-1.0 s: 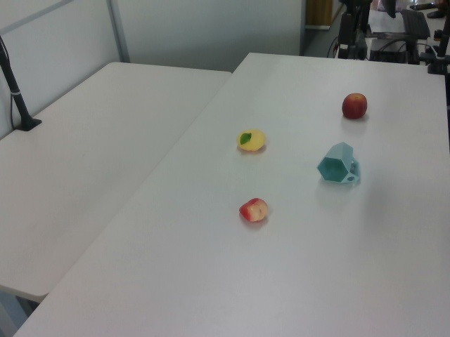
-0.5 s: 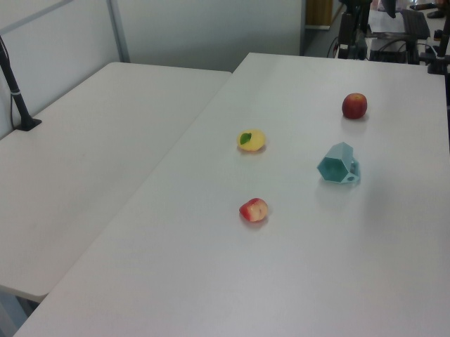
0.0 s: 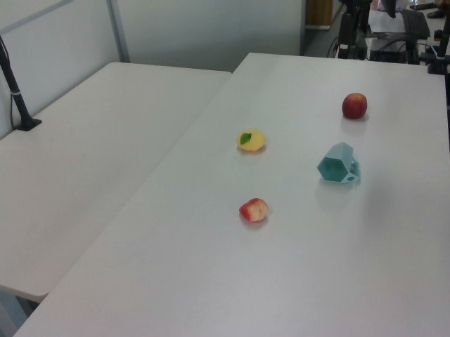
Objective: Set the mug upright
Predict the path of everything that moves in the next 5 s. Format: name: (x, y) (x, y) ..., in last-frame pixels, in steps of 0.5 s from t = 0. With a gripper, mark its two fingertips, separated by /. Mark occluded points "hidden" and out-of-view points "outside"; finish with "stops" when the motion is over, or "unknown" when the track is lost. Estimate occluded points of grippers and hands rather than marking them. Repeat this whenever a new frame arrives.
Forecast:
teal hexagonal mug: (338, 164) (338, 164) (338, 164) (338, 164) (338, 164) (338, 164) (338, 164) (338, 164) (338, 163) (335, 156) (331, 143)
gripper: (352, 47)/(344, 61) (352, 47)/(344, 61) (352, 49)/(344, 63) (352, 65)/(345, 79) (348, 91)/(345, 109) (346, 113)/(339, 135) (344, 128)/(335, 154) (338, 135)/(328, 162) (342, 141)/(333, 167) (341, 144)/(339, 152) (336, 139)/(335, 142)

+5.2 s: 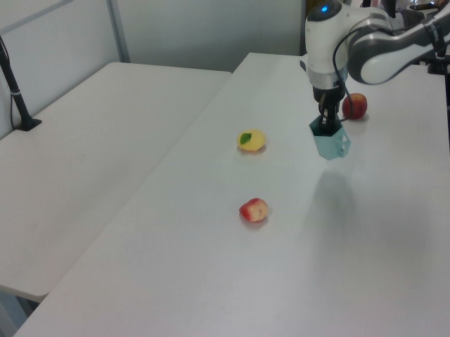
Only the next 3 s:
teal hexagonal mug: (330, 138) (316, 128) (301, 128) (292, 137) (292, 143) stops
gripper: (333, 133)/(332, 135) (315, 118)/(315, 119) (300, 132)/(300, 133) (291, 135)/(291, 136) (291, 139)/(291, 143) (293, 107)/(293, 122) (330, 58)/(320, 69)

